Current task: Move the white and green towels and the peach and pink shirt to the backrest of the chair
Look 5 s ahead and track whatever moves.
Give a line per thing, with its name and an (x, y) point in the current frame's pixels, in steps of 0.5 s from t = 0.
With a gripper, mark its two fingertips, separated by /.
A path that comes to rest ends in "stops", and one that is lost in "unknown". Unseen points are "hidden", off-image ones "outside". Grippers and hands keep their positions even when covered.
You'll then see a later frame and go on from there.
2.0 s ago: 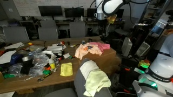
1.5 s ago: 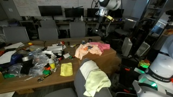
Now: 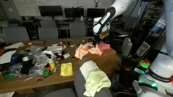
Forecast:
peach printed shirt: (87, 50) (87, 50) (87, 50) (87, 50) (87, 50) (87, 50) (88, 49) (91, 46) (96, 45) (102, 43) (109, 46)
gripper: (99, 44)/(95, 47) (99, 46)/(96, 49) (99, 47)/(96, 50) (99, 48)/(97, 51) (99, 49)/(97, 50) (99, 50)/(98, 50) (99, 45)/(99, 45) (102, 36)/(102, 36) (105, 30)/(105, 30) (109, 26)/(109, 26) (116, 25)/(116, 25)

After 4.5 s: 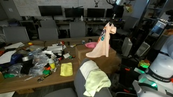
peach printed shirt: (102, 43) (110, 46) (117, 48) (115, 53) (112, 57) (108, 59) (104, 62) (101, 69) (100, 75) (98, 77) (97, 79)
gripper: (110, 25)/(110, 26) (117, 25)/(117, 26) (123, 28)/(123, 29) (123, 31)/(123, 31) (118, 36)/(119, 36) (112, 39)/(112, 39) (103, 47)/(104, 47) (98, 59)/(98, 59) (94, 70)/(94, 70) (92, 72)/(93, 75) (90, 65)/(93, 73)

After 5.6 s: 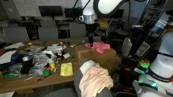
gripper: (93, 39)/(92, 46) (104, 30)/(101, 34) (109, 33)/(105, 34) (108, 37)/(103, 36) (108, 37)/(103, 37) (108, 39)/(103, 39) (108, 42)/(103, 42) (109, 44)/(104, 45) (109, 46)/(104, 46) stops

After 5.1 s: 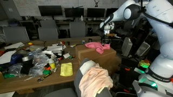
pink shirt: (98, 47) (98, 47) (98, 47) (98, 47) (100, 46) (104, 44) (108, 42) (111, 41) (115, 40) (120, 44) (119, 48)
gripper: (109, 46)/(104, 46) (109, 46)/(104, 47) (108, 47)/(105, 47) (106, 47)/(106, 47) (108, 43)/(107, 43) (111, 36)/(110, 36) (114, 32)/(114, 32) (118, 27)/(118, 27) (122, 24)/(122, 25) (126, 24)/(127, 24) (126, 28)/(126, 28)

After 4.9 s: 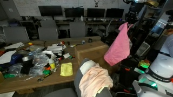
pink shirt: (119, 47) (117, 54) (116, 59) (114, 62) (110, 64) (106, 68) (101, 72) (101, 74) (101, 75) stops
gripper: (126, 27)/(127, 28) (124, 33)/(125, 34) (122, 38)/(122, 39) (117, 42)/(117, 43) (108, 47)/(108, 48) (101, 52)/(101, 52) (98, 63)/(98, 63) (98, 68)/(98, 69) (98, 66)/(99, 70) (98, 59)/(101, 68) (102, 45)/(104, 55)

